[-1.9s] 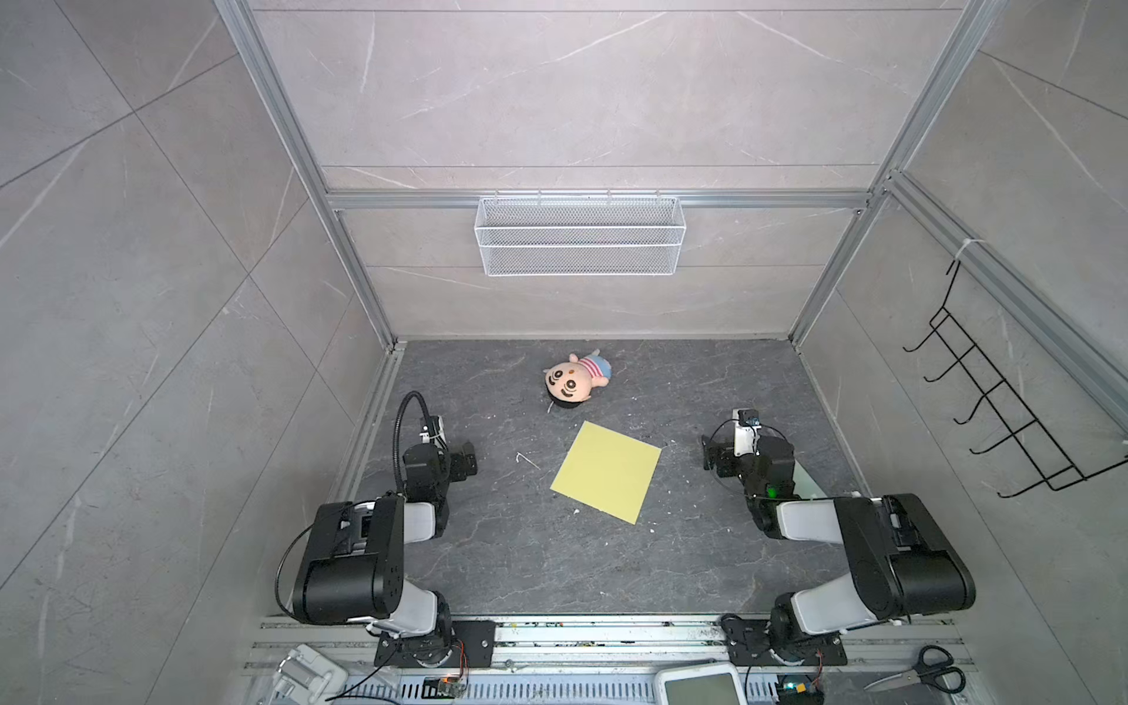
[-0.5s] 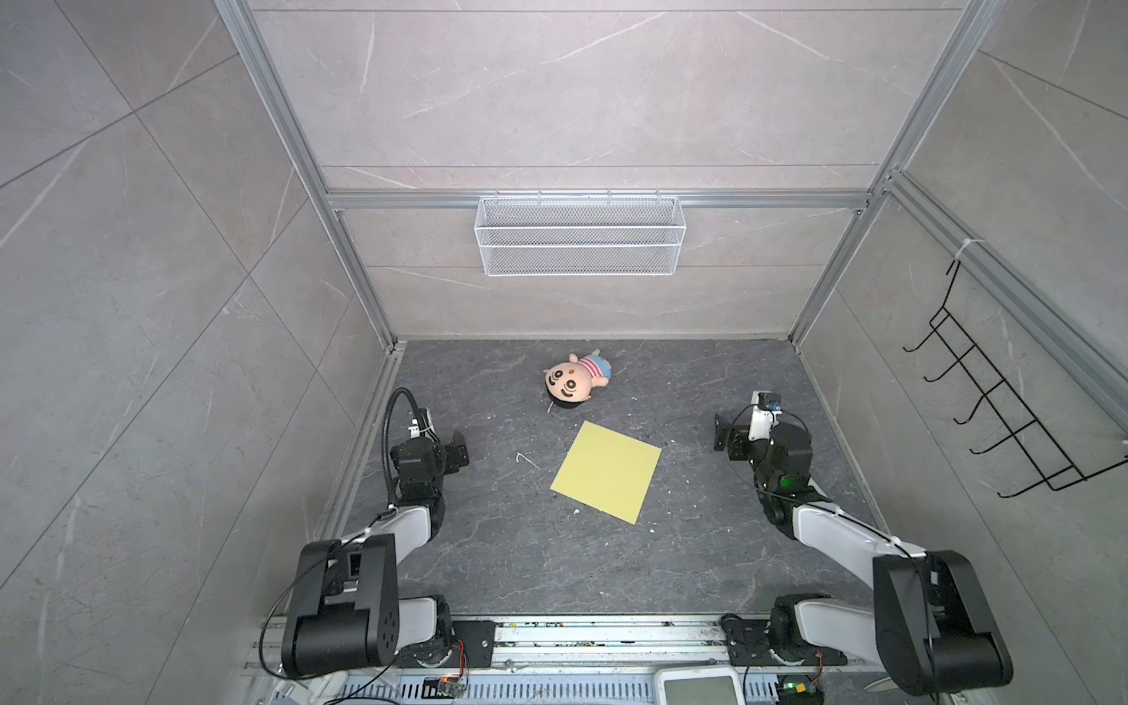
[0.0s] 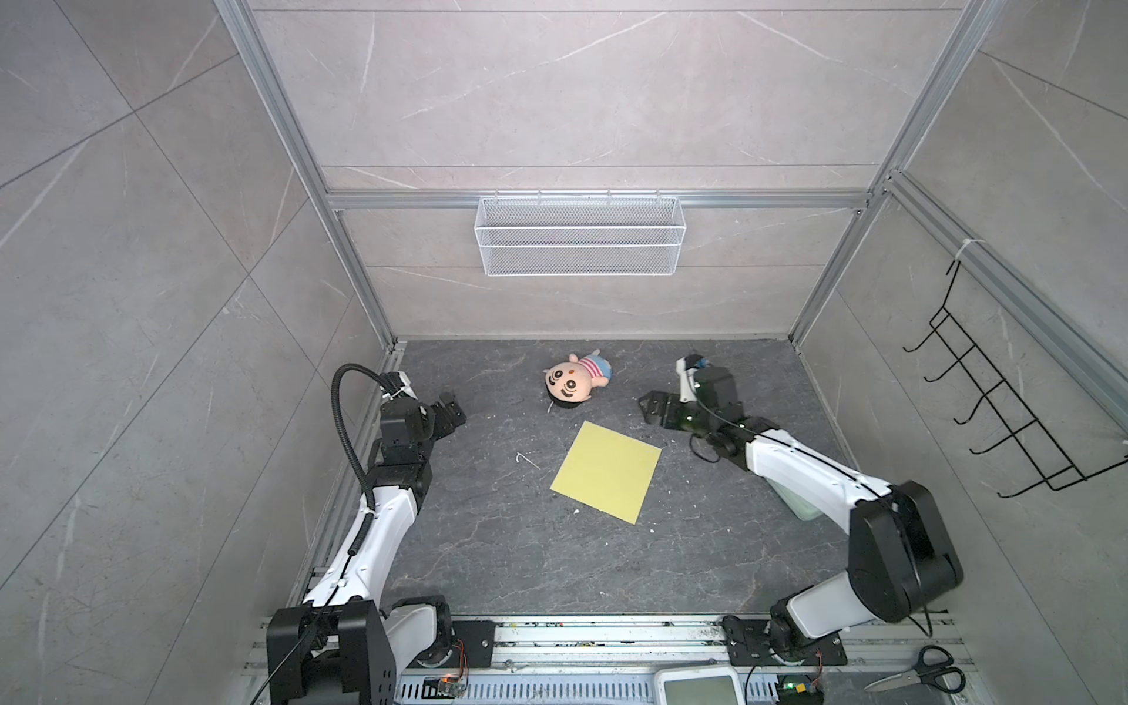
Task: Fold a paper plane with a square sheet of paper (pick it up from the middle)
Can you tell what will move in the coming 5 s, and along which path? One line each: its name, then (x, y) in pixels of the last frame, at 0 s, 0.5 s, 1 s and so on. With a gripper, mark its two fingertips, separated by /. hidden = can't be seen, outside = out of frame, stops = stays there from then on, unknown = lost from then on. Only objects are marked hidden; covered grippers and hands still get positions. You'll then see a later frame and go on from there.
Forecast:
yellow paper sheet: (606, 471) (606, 471) (606, 471) (613, 486) (620, 501) (620, 501) (619, 500) (617, 497) (617, 488) (617, 476) (616, 462)
robot's left gripper: (412, 414)/(452, 394) (427, 424)/(465, 405) (430, 426)/(467, 407) (435, 426)/(471, 404) (520, 453)/(554, 434) (579, 489)/(607, 475) (595, 499)/(621, 486) (595, 500)/(623, 487) (595, 500)/(621, 487) (598, 493)/(610, 487) (605, 457)/(611, 453)
robot's right gripper: (644, 399)/(679, 404) (566, 441)/(598, 442) (551, 457)/(581, 455) (561, 504)/(591, 496) (616, 472)/(654, 476) (634, 489)/(659, 494) (637, 491)/(658, 496) (632, 491)/(650, 495) (622, 493)/(639, 496) (615, 493)/(631, 496) (632, 448)/(650, 454)

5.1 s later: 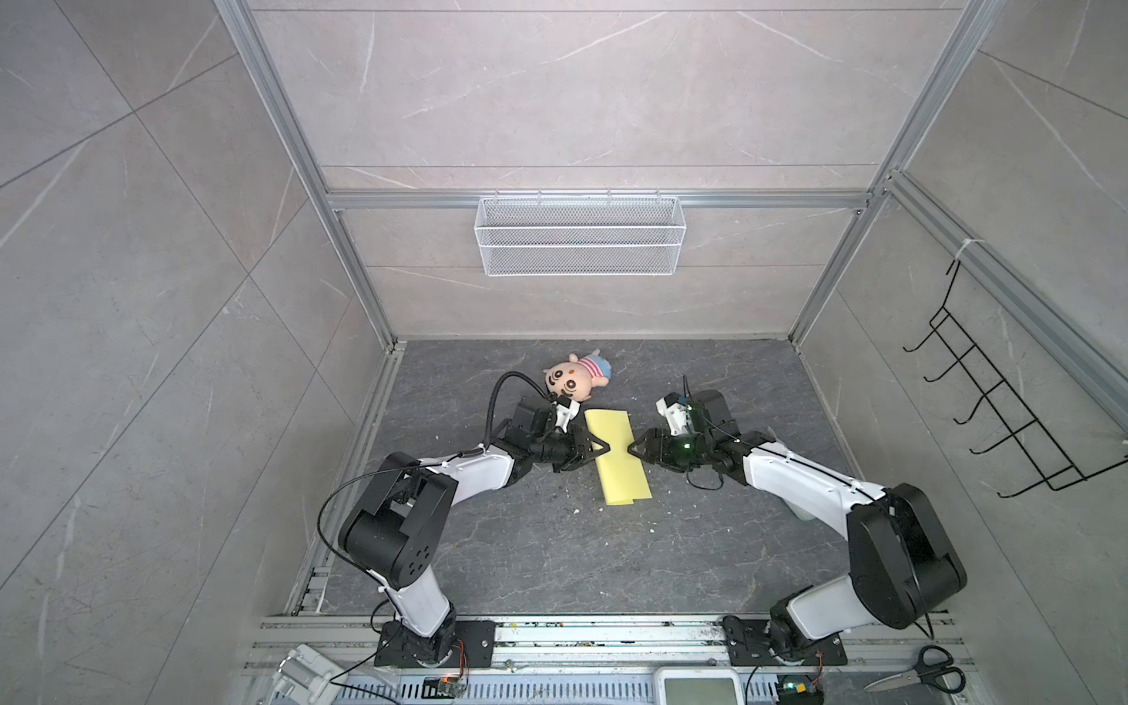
yellow paper sheet: (615, 456) (608, 474) (604, 476) (604, 471) (602, 471) (598, 475) (593, 479) (588, 484) stops
robot's left gripper: (603, 454)/(610, 449) (595, 471)/(602, 466) (593, 474)/(599, 468) (596, 469)/(600, 464) (594, 467)/(599, 462) (569, 473)/(586, 460) (549, 480)/(567, 468) (553, 478)/(573, 465) (566, 485)/(585, 477) (565, 490)/(579, 485) (566, 489)/(578, 486)
robot's right gripper: (629, 449)/(647, 455) (619, 466)/(637, 472) (607, 463)/(621, 469) (610, 462)/(621, 470) (613, 462)/(614, 463) (609, 461)/(610, 462) (583, 458)/(584, 458) (594, 472)/(595, 473) (595, 480)/(598, 481) (594, 481)/(599, 483) (610, 466)/(620, 471)

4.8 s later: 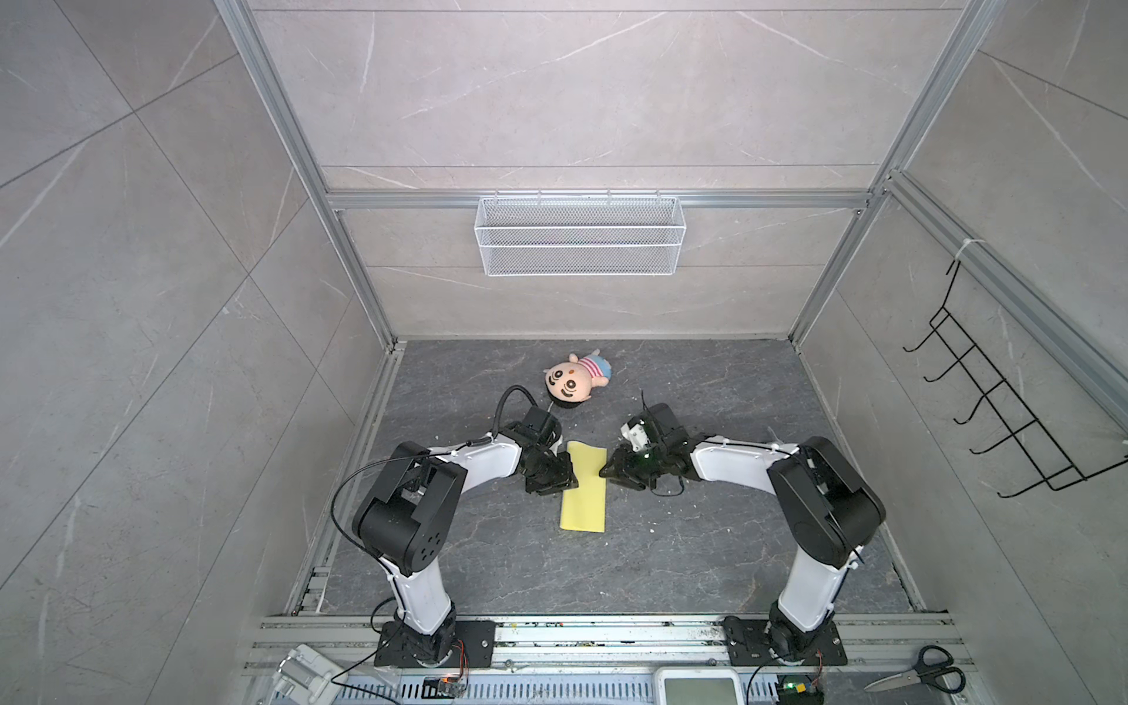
robot's left gripper: (566, 489)/(578, 486) (568, 490)/(580, 486) (568, 490)/(580, 487) (569, 490)/(582, 487) (569, 490)/(582, 487) (569, 491)/(582, 488) (568, 492)/(582, 489) (568, 492)/(582, 489) (557, 491)/(580, 486) (583, 473)/(591, 471) (577, 486)/(582, 485)
robot's right gripper: (599, 475)/(610, 480) (617, 469)/(628, 475) (630, 448)/(651, 460) (628, 452)/(656, 466) (627, 454)/(656, 467) (618, 457)/(642, 469) (591, 470)/(603, 476) (593, 480)/(603, 485) stops

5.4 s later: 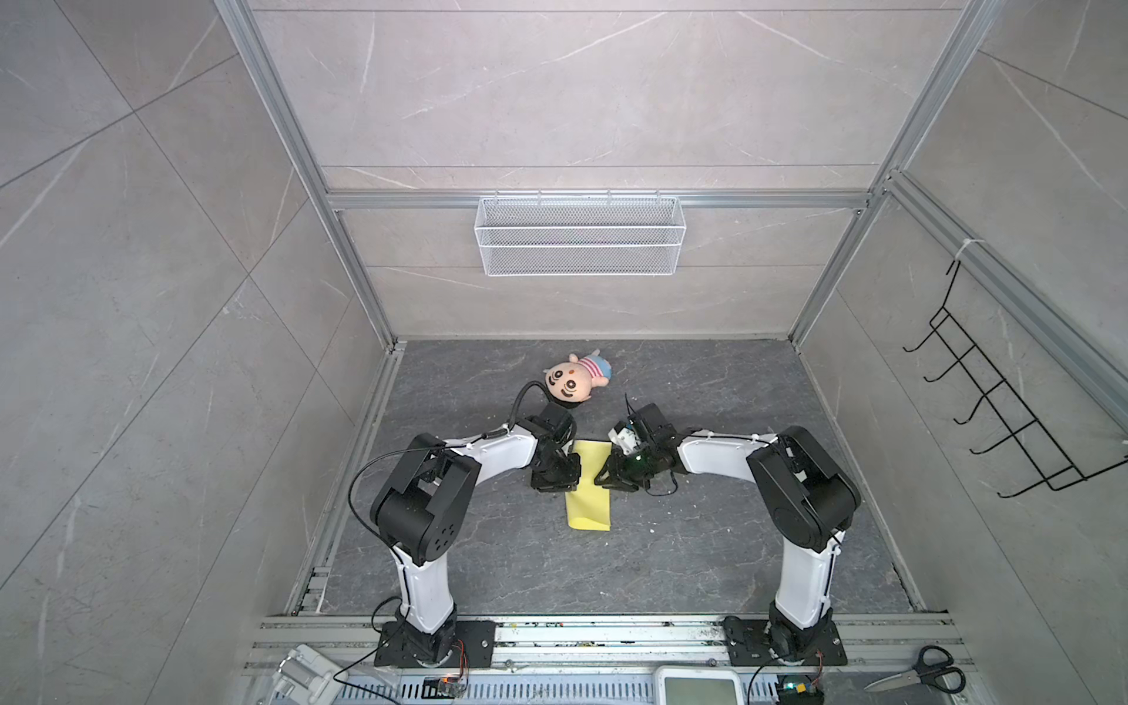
robot's left gripper: (571, 489)/(575, 489) (563, 491)/(567, 491) (569, 483)/(572, 482) (568, 503)/(571, 502) (562, 499)/(565, 499) (569, 509)/(572, 508) (564, 519)/(567, 519) (561, 518)/(564, 517) (567, 524)/(570, 523) (561, 528)/(564, 528) (584, 473)/(586, 473)

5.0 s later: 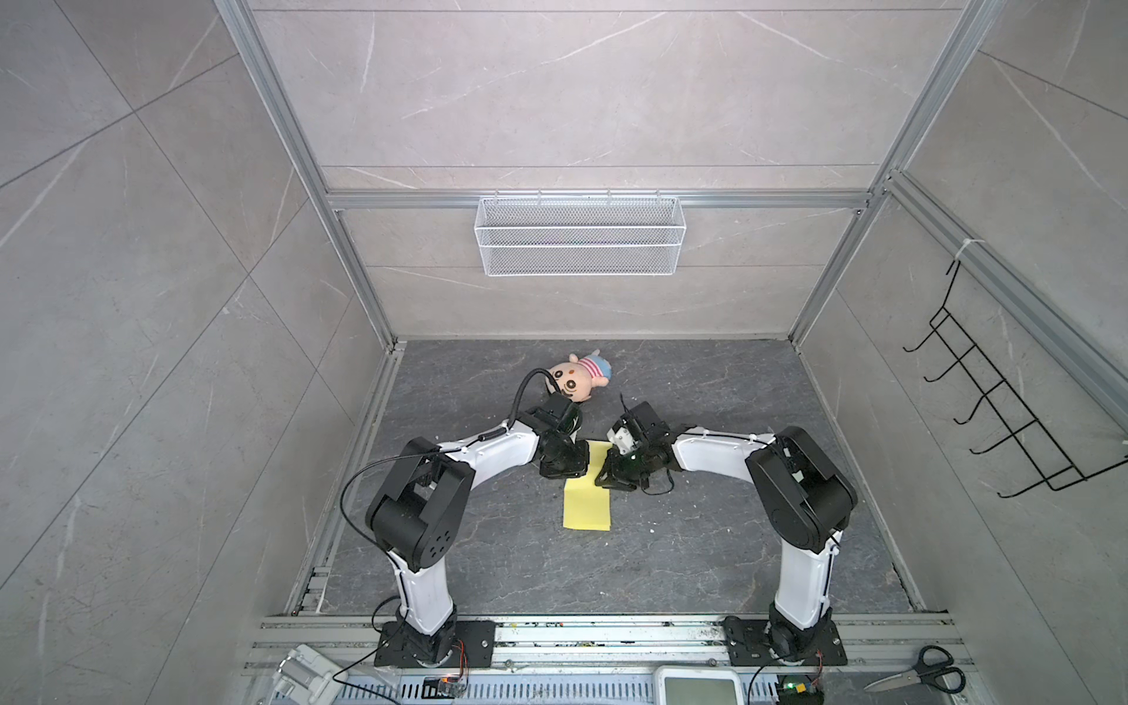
robot's left gripper: (584, 473)/(586, 473) (578, 478)/(579, 478) (560, 474)/(562, 474) (573, 458)/(575, 458) (571, 458)/(572, 458) (566, 458)/(567, 458) (575, 443)/(576, 443) (569, 449)/(570, 449) (551, 449)/(553, 449) (550, 483)/(564, 477) (563, 492)/(576, 485)
robot's right gripper: (597, 484)/(604, 486) (597, 485)/(605, 487) (598, 485)/(605, 487) (598, 485)/(605, 487) (598, 485)/(605, 487) (598, 485)/(605, 487) (598, 485)/(605, 487) (598, 486)/(605, 488) (597, 484)/(605, 486) (592, 475)/(600, 475) (581, 460)/(591, 459)

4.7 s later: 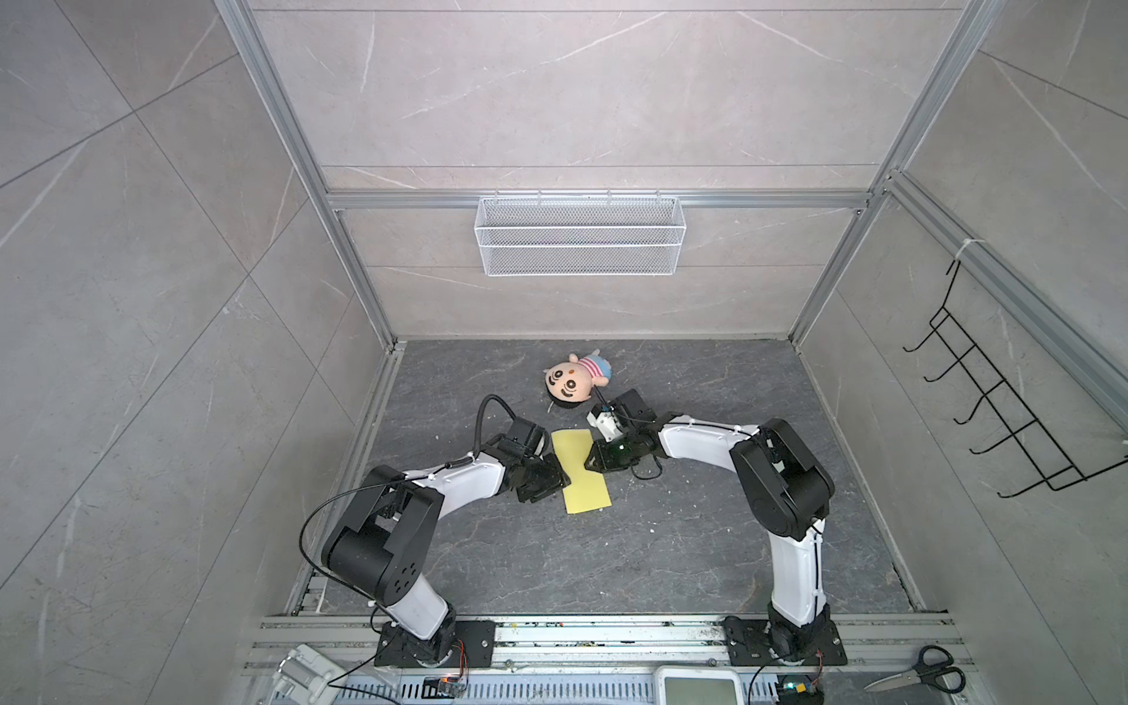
robot's left gripper: (555, 489)/(569, 482) (574, 493)/(587, 485) (568, 490)/(589, 478) (558, 455)/(572, 448) (577, 465)/(583, 462) stops
robot's right gripper: (586, 467)/(594, 466) (585, 457)/(596, 455) (616, 449)/(629, 453) (592, 465)/(602, 468) (584, 472)/(590, 474) (585, 477)/(590, 479) (586, 478)/(590, 479) (586, 479)/(590, 480) (594, 489)/(598, 491) (607, 503)/(612, 505) (603, 495)/(608, 497)

